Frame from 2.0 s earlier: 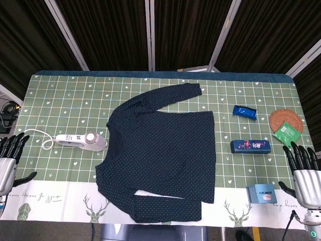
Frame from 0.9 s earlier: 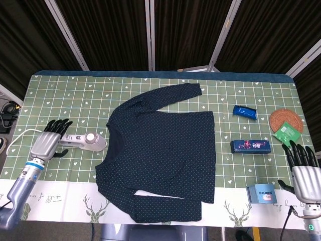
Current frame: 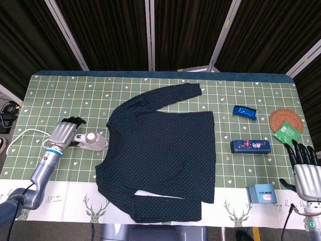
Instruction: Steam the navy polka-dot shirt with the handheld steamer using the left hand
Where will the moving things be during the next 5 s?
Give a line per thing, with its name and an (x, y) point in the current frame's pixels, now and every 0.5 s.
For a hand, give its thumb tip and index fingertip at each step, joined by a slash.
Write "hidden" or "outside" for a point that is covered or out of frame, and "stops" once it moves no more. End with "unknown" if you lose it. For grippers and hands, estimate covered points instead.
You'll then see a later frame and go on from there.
white handheld steamer: (83, 141) (84, 140) (95, 137) (126, 138) (146, 152) (150, 161) (144, 158) (131, 149) (136, 154) (144, 160) (145, 162)
left robot hand: (79, 143)/(86, 123) (79, 142)/(80, 132) (88, 139)/(90, 129) (118, 140)/(123, 130) (139, 153)/(144, 144) (142, 161)/(150, 152) (137, 158)/(144, 150) (124, 150)/(129, 141) (129, 154)/(134, 145) (137, 161)/(143, 152) (138, 162)/(145, 153)

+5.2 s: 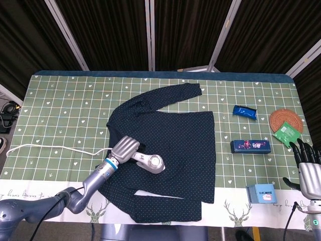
white handheld steamer: (143, 161) (132, 156) (132, 163) (136, 171) (129, 167) (123, 166) (127, 175) (130, 179) (119, 169) (106, 152) (85, 140)
left robot hand: (136, 161)/(143, 152) (125, 156)/(131, 148) (125, 163)/(132, 155) (128, 170)/(136, 162) (122, 167)/(128, 158) (116, 166)/(122, 157) (120, 174)/(127, 166) (123, 179)/(131, 171) (112, 170)/(118, 161) (98, 154)/(103, 144) (79, 144)/(82, 134)

